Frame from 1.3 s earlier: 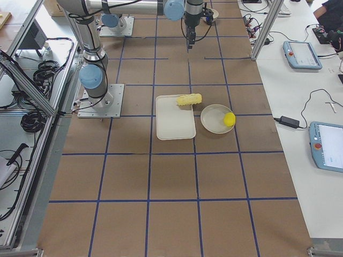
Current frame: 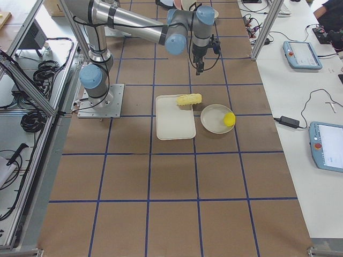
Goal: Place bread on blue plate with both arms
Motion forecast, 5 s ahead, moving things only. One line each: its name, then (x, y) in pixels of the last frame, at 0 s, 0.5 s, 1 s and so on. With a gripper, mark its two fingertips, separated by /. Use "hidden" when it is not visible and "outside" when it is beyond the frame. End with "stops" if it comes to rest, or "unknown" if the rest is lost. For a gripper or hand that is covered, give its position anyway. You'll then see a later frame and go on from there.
yellow bread: (189, 100) (189, 100) (189, 100) (189, 100) (188, 95) (187, 90) (180, 63) (175, 41) (174, 38) (174, 35) (176, 41)
left gripper: (198, 75)/(199, 71) (197, 84)/(198, 80) (196, 93)/(196, 88) (195, 102)/(195, 97) (194, 98)/(194, 93) (194, 93)/(194, 88) (186, 65)/(186, 61) (179, 43)/(180, 39) (179, 40)/(180, 37) (179, 38)/(180, 34) (181, 43)/(182, 39)

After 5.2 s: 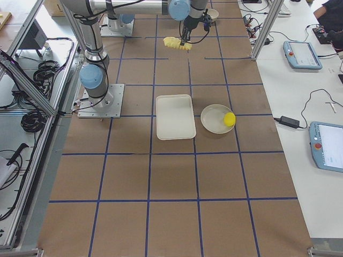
yellow bread: (177, 43) (178, 44) (178, 44) (178, 44) (178, 45) (184, 46) (191, 46) (197, 48) (198, 51) (199, 55) (199, 55)
blue plate: hidden hidden (194, 21) (196, 44) (195, 53) stops
left gripper: (182, 46)/(183, 42) (182, 46)/(183, 42) (183, 46)/(183, 42) (183, 47)/(184, 43) (183, 47)/(184, 43) (189, 47)/(189, 44) (196, 48)/(196, 44) (203, 48)/(203, 44) (207, 49)/(206, 45) (210, 49)/(210, 45) (205, 51)/(205, 46)
right gripper: outside outside (192, 14)/(192, 12) (194, 36)/(194, 33) (194, 40)/(194, 37) outside outside outside outside outside outside

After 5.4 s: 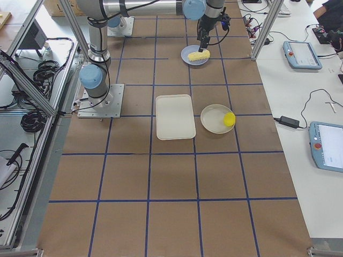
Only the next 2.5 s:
left gripper: (201, 52)/(201, 48) (192, 49)/(192, 45) (183, 46)/(183, 43) (178, 45)/(178, 41) stops

